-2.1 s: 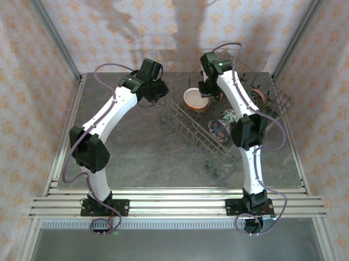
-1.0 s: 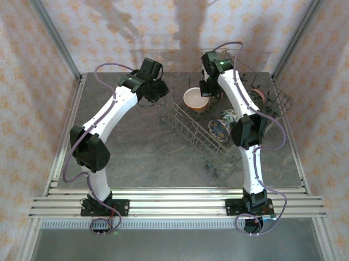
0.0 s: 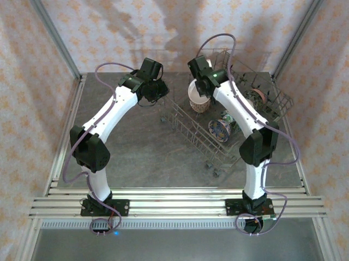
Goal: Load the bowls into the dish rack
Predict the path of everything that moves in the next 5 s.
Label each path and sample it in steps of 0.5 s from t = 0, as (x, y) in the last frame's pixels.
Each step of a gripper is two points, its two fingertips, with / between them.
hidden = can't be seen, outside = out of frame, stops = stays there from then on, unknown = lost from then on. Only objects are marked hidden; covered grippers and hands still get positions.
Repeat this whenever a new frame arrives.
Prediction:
orange bowl with white interior: (200, 92) (200, 94) (200, 95) (200, 95) (200, 96) (200, 96) (201, 96) (200, 95) (198, 93) (204, 88) (221, 80)
robot's left gripper: (163, 93)/(166, 92) (163, 93)/(166, 92) (163, 93)/(166, 92) (163, 94)/(166, 92) (163, 94)/(166, 92) (163, 94)/(166, 92) (163, 94)/(166, 92) (163, 94)/(166, 92) (163, 94)/(166, 92) (163, 95)/(169, 92) (163, 92)/(174, 87)
robot's right gripper: (212, 85)/(212, 85) (210, 87)/(210, 87) (209, 89)/(209, 89) (207, 89)/(207, 89) (207, 90)/(207, 90) (207, 91)/(207, 91) (208, 90)/(208, 90) (205, 89)/(205, 89) (203, 90)/(203, 90) (207, 77)/(207, 77) (238, 66)/(238, 66)

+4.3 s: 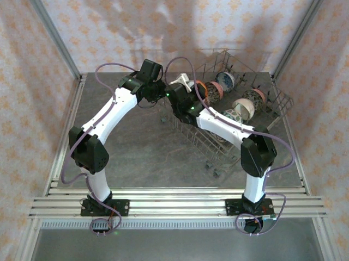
orange bowl with white interior: (196, 91) (213, 83) (231, 75) (244, 69) (246, 68) (247, 71) (247, 77) (248, 82) (247, 83) (244, 83) (241, 84)
wire dish rack: (227, 110) (227, 110) (227, 110) (226, 111) (222, 119) (221, 122) stops
pink bowl with dark floral interior: (213, 92) (213, 92) (213, 92) (213, 93) (214, 98) stops
blue floral bowl: (225, 82) hidden hidden hidden (229, 95) (229, 95) (229, 95) (229, 95) hidden hidden hidden
blue and yellow patterned bowl: (220, 130) (220, 130) (220, 130) (219, 131) (210, 138) (207, 140) stops
green leaf-patterned bowl: (232, 120) (232, 120) (232, 120) (231, 121) (225, 130) (224, 133) stops
plain white bowl: (243, 109) (243, 109) (243, 109) (243, 111) (239, 122) (238, 125) stops
pink bowl with dark floral interior: (255, 99) (255, 99) (255, 99) (255, 99) hidden hidden hidden hidden hidden hidden (255, 118)
robot's left gripper: (163, 94)/(166, 92) (163, 96)/(171, 91) (161, 98)/(174, 92) (168, 104)/(174, 102) (162, 101)/(163, 100) (157, 103)/(165, 99) stops
robot's right gripper: (202, 86)/(202, 86) (224, 69)/(224, 69) (249, 67)/(249, 67) (250, 63)/(250, 63) (253, 59)/(253, 59) (256, 71)/(256, 71) (256, 75)/(256, 75) (254, 78)/(254, 78) (251, 78)/(251, 78) (246, 76)/(246, 76) (242, 78)/(243, 78)

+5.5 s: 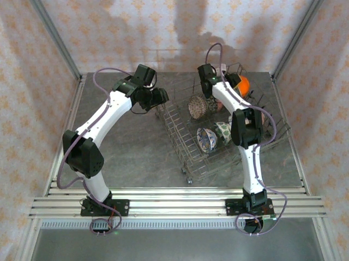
orange bowl with white interior: (239, 86) hidden hidden hidden (239, 92) stops
robot's right gripper: (239, 82)/(241, 80) (237, 86)/(244, 80) (237, 88)/(245, 83) (237, 89)/(245, 85) (237, 89)/(244, 86) (237, 88)/(245, 85) (239, 88)/(242, 86) (240, 88)/(242, 88) (239, 88)/(245, 85) (238, 87)/(249, 82) (244, 78)/(257, 74)

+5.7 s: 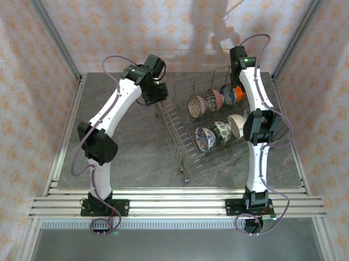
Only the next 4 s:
orange bowl with white interior: (237, 93) (229, 92) (221, 90) (213, 89) (210, 89) stops
wire dish rack: (220, 122) (209, 120) (197, 117) (187, 115) (184, 114) (184, 114) stops
brown lattice-patterned bowl: (197, 106) (189, 104) (180, 101) (172, 98) (169, 98) stops
pink bowl with dark floral interior: (214, 100) (206, 98) (197, 97) (188, 95) (186, 95) stops
blue floral bowl: (228, 95) (221, 94) (212, 93) (205, 92) (202, 92) stops
blue and yellow patterned bowl: (206, 139) (194, 136) (181, 133) (170, 130) (167, 129) (166, 129) stops
green leaf-patterned bowl: (221, 133) (211, 131) (198, 129) (187, 127) (184, 126) (183, 126) stops
plain white bowl: (237, 126) (227, 125) (215, 124) (205, 123) (202, 122) (201, 122) stops
pink bowl with dark floral interior: (253, 119) (243, 119) (232, 119) (222, 119) (219, 119) (219, 119) stops
robot's left gripper: (161, 100)/(162, 99) (160, 98)/(161, 98) (150, 89)/(151, 89) (127, 84)/(128, 84) (99, 81)/(120, 77) (85, 130)/(105, 123) (95, 133)/(115, 128) (100, 122)/(120, 119) (99, 122)/(119, 119)
robot's right gripper: (239, 85)/(251, 82) (242, 86)/(255, 84) (253, 70)/(268, 70) (267, 83)/(282, 85) (263, 111)/(283, 118) (253, 124)/(271, 132) (242, 120)/(260, 126) stops

